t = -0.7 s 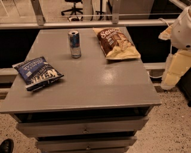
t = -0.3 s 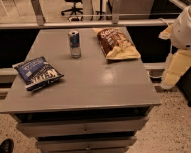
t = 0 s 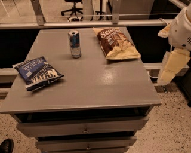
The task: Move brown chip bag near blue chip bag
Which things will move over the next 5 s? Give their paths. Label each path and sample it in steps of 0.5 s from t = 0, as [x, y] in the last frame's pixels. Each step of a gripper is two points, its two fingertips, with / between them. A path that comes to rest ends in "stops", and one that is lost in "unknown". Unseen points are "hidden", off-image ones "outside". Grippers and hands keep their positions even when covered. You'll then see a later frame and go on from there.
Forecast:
brown chip bag: [117, 44] [117, 44] [117, 44] [117, 44] [116, 43] [115, 41] [114, 36] [113, 31] [120, 41] [122, 56] [112, 67]
robot gripper: [160, 84]/[158, 35] [147, 70]/[153, 29] [134, 61]/[144, 29] [121, 53]/[131, 31] [114, 50]/[122, 36] [111, 46]/[116, 39] [112, 38]/[115, 35] [114, 34]/[117, 30] [123, 43]/[125, 40] [127, 58]/[128, 53] [121, 69]/[121, 63]

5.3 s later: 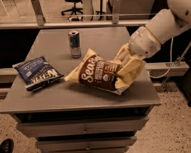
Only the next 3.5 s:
brown chip bag: [105, 73] [95, 74] [89, 76] [87, 77] [86, 77] stops
robot gripper: [116, 75]/[116, 68] [106, 76]/[105, 69] [100, 77]/[100, 71] [98, 78]/[97, 70] [99, 79]/[94, 65] [99, 80]/[92, 60] [109, 73]/[102, 49] [124, 62]/[117, 33]

